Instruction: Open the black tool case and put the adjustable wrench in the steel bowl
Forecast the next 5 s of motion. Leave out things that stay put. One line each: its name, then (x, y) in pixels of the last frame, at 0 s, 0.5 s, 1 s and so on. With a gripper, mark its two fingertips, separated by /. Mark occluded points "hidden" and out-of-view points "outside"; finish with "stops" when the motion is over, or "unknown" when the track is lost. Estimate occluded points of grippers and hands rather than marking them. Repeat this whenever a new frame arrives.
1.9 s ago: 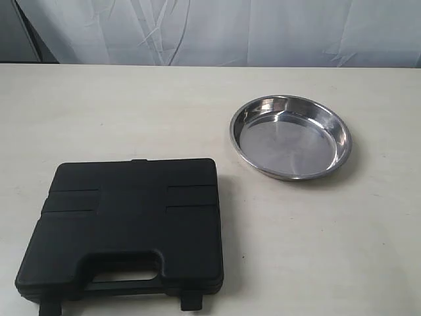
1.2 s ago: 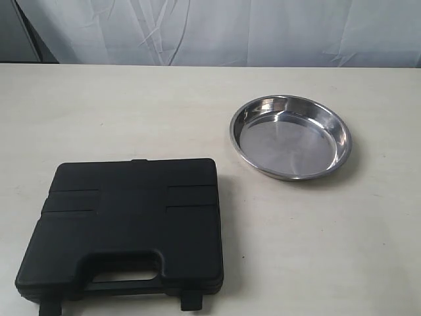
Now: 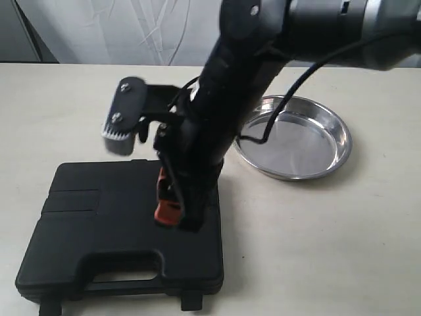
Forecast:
black tool case: (124, 229) (124, 229) (124, 229) (124, 229) (124, 229) (124, 229) (125, 225) (128, 219) (132, 206) (133, 183) (135, 160)
robot's right gripper: (162, 220)/(165, 184) (113, 283)/(113, 237) (110, 307)/(111, 263) (113, 310)/(114, 268) (109, 309)/(110, 267) (108, 308)/(110, 271) (108, 295)/(109, 280) (117, 245)/(117, 230) (121, 212)/(121, 197) (117, 140)/(117, 131) (123, 84)/(124, 79)

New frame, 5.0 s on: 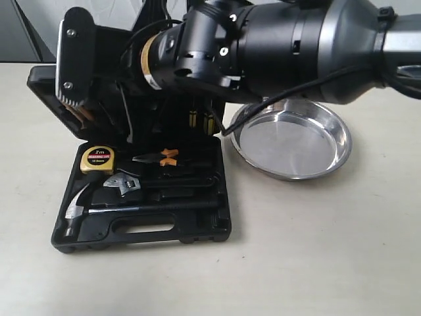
black tool case: (135, 158) (137, 146) (142, 150) (145, 160) stops
robot's right gripper: (124, 80)/(124, 77) (144, 44)/(144, 44) (155, 35)/(155, 35) (206, 12)/(206, 12) (239, 81)/(239, 81) (141, 202)/(141, 202) (150, 82)/(150, 82) (190, 156)/(190, 156) (113, 79)/(113, 79) (205, 138)/(205, 138) (150, 163)/(153, 148)

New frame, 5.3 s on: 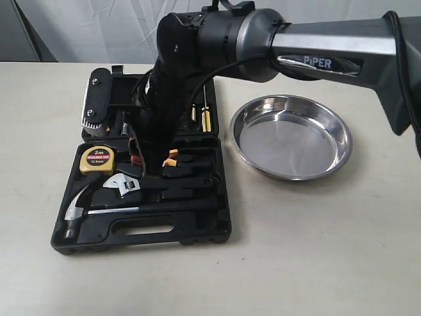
adjustable wrench with black handle: (160, 183) (160, 183) (160, 183) (160, 183) (159, 180) (153, 164) (216, 116) (279, 98) (296, 115) (295, 135) (293, 144)
robot's right gripper: (139, 164)/(141, 139) (147, 186)/(148, 163) (152, 193)/(151, 170) (152, 195)/(152, 176) (151, 193)/(152, 180) (142, 171)/(143, 158) (190, 110)/(194, 98) (274, 91)/(281, 82) (282, 118)/(289, 110) (281, 122)/(292, 110) (267, 106)/(267, 106)

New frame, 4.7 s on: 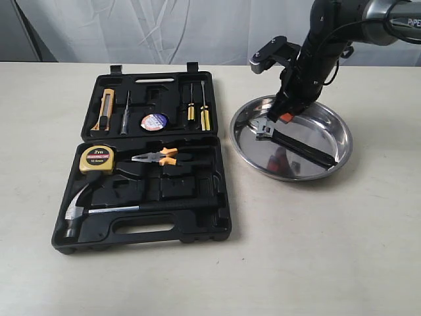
robot's right gripper: (282, 120)/(291, 112) (267, 93)/(267, 93) (322, 73)/(323, 73) (346, 105)/(346, 105) (365, 81)/(366, 81) outside outside outside stops

